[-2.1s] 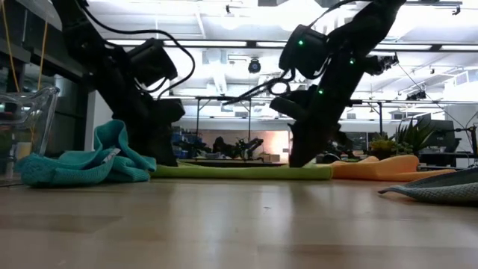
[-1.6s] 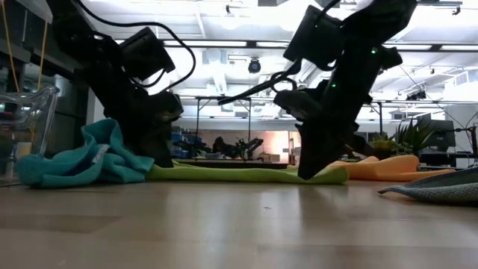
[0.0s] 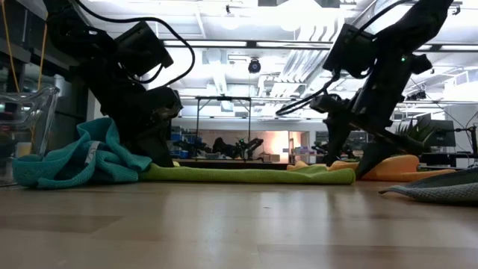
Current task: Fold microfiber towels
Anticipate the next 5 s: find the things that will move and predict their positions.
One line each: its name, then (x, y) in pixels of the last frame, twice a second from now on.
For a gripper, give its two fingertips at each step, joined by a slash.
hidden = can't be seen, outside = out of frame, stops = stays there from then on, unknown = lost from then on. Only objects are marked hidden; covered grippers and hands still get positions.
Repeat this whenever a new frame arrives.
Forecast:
green microfiber towel: (247, 174) (247, 174) (247, 174) (247, 174) (248, 174) (260, 173) (291, 168) (292, 166) (293, 164) (288, 160) (279, 155)
robot's left gripper: (173, 174)/(173, 174) (173, 174)/(173, 174) (173, 174)/(173, 174) (173, 174)/(173, 174) (173, 174)/(173, 174) (193, 126)/(193, 126) (186, 35)/(186, 35) (181, 17)/(181, 17) (181, 18)/(181, 18) (181, 43)/(181, 43) (192, 98)/(192, 98)
robot's right gripper: (328, 168)/(353, 180) (328, 174)/(351, 185) (330, 180)/(342, 185) (323, 176)/(340, 185) (329, 180)/(337, 184) (355, 181)/(355, 181) (355, 134)/(355, 134) (342, 126)/(342, 126) (342, 126)/(342, 126) (325, 112)/(325, 112) (296, 111)/(296, 111)

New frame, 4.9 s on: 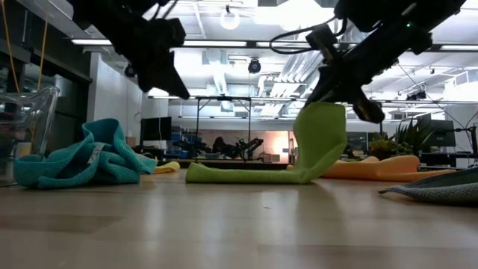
green microfiber towel: (282, 155) (267, 155) (243, 156) (231, 157) (232, 156) (233, 154) (233, 159) (232, 166) stops
robot's left gripper: (188, 98)/(188, 98) (195, 91)/(195, 91) (195, 93)/(195, 93) (173, 152)/(173, 152) (184, 176)/(184, 176) (190, 177)/(190, 177) (191, 174)/(191, 174) (191, 162)/(191, 162) (204, 63)/(204, 63) (206, 36)/(206, 36) (218, 52)/(218, 52)
robot's right gripper: (304, 110)/(304, 110) (268, 114)/(268, 114) (235, 111)/(235, 111) (238, 119)/(238, 119) (246, 120)/(246, 120) (230, 106)/(230, 106) (229, 125)/(229, 125) (224, 118)/(232, 129) (271, 105)/(285, 120) (272, 94)/(283, 107) (322, 77)/(323, 78)

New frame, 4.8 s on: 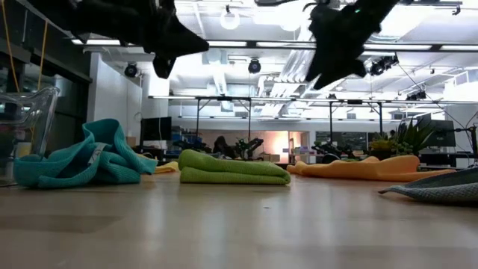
green microfiber towel: (233, 169) (233, 169) (233, 169) (233, 169) (233, 169) (233, 169) (231, 168) (227, 166) (219, 165) (215, 165) (211, 164)
robot's left gripper: (209, 48)/(209, 48) (236, 75)/(236, 75) (253, 92)/(253, 92) (254, 86)/(254, 86) (252, 113)/(252, 113) (250, 167)/(250, 167) (245, 182)/(245, 182) (237, 173)/(237, 173) (228, 175)/(228, 175) (221, 170)/(221, 170) (236, 148)/(236, 148)
robot's right gripper: (308, 82)/(315, 89) (337, 82)/(337, 82) (343, 74)/(343, 74) (337, 71)/(337, 71) (343, 50)/(343, 50) (357, 43)/(357, 43) stops

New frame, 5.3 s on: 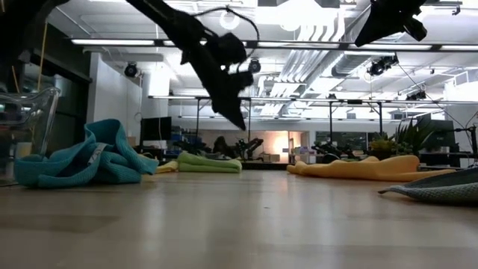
teal microfiber towel: (87, 161) (87, 161) (87, 161) (87, 161) (87, 161) (87, 161) (87, 161) (91, 159) (118, 153) (177, 157) (211, 149)
robot's left gripper: (245, 128)/(245, 128) (229, 57)/(229, 57) (199, 62)/(197, 55) (186, 18)/(186, 1) (178, 23)/(175, 2) (172, 46)/(168, 31) (129, 100)/(118, 92) (119, 136)/(110, 135) (178, 92)/(178, 92) (209, 112)/(209, 112) (242, 113)/(242, 113)
robot's right gripper: (355, 46)/(355, 46) (351, 55)/(351, 55) (333, 42)/(333, 42) (264, 28)/(264, 28) (233, 21)/(233, 21) (298, 13)/(298, 13) (303, 26)/(303, 26) (303, 34)/(303, 34) (302, 35)/(302, 35) (302, 44)/(302, 45) (279, 74)/(282, 88)

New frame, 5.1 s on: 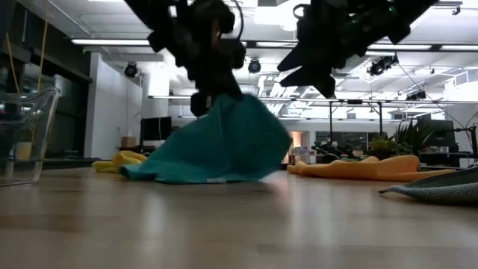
teal microfiber towel: (217, 146) (217, 167) (221, 168) (224, 168) (228, 168) (229, 169) (229, 169) (230, 169) (230, 169) (232, 167) (243, 160)
robot's left gripper: (240, 100)/(240, 100) (245, 168)/(245, 168) (253, 177)/(253, 177) (254, 178)/(254, 178) (254, 178)/(254, 178) (257, 177)/(257, 177) (258, 177)/(258, 177) (259, 176)/(259, 176) (259, 176)/(259, 176) (259, 174)/(259, 174) (251, 118)/(254, 108)
robot's right gripper: (279, 71)/(281, 85) (287, 67)/(289, 83) (307, 139)/(303, 145) (289, 156)/(286, 152) (300, 143)/(303, 142) (307, 159)/(308, 157) (297, 155)/(298, 158) (301, 162)/(303, 168) (312, 169)/(314, 175) (309, 157)/(309, 157) (311, 127)/(311, 127)

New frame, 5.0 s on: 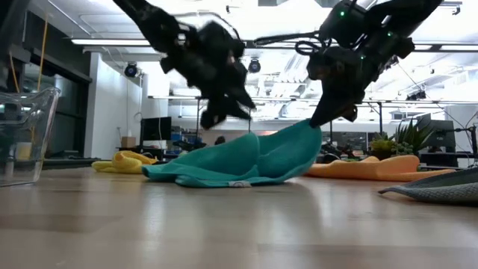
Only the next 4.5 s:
teal microfiber towel: (243, 160) (243, 161) (243, 161) (243, 161) (243, 161) (243, 159) (249, 124) (246, 116) (246, 128) (249, 152)
robot's left gripper: (251, 118)/(254, 108) (252, 91)/(251, 85) (264, 161)/(266, 161) (259, 170)/(263, 171) (259, 172)/(262, 174) (257, 137)/(258, 137) (204, 35)/(204, 35) (192, 20)/(192, 20) (158, 65)/(158, 65) (164, 109)/(164, 109)
robot's right gripper: (311, 127)/(311, 127) (310, 134)/(310, 134) (310, 132)/(310, 132) (310, 132)/(310, 132) (309, 132)/(309, 132) (304, 119)/(304, 119) (293, 62)/(293, 62) (294, 25)/(294, 25) (335, 59)/(335, 59) (341, 118)/(341, 118)

